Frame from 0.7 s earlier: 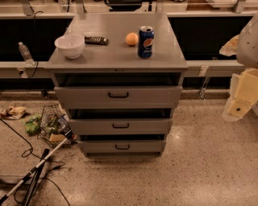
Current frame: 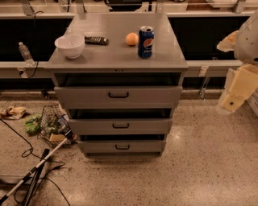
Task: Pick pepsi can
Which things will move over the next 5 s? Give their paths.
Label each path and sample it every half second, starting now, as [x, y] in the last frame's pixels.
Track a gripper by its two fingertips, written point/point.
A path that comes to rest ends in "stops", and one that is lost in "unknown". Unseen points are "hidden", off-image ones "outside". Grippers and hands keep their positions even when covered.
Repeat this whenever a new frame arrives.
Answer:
blue Pepsi can: [146, 42] [146, 42] [146, 42] [146, 42] [146, 42] [146, 42] [146, 42] [146, 42] [146, 42] [147, 40] [146, 34]
robot gripper with yellow fingers: [222, 111]/[218, 47] [201, 88]/[208, 36] [179, 64]/[199, 25] [165, 45]/[196, 15] [160, 47]/[191, 21] [150, 49]/[180, 25] [144, 51]/[174, 28] [140, 50]/[167, 30] [138, 49]/[158, 33] [137, 47]/[150, 35] [137, 41]/[147, 31]

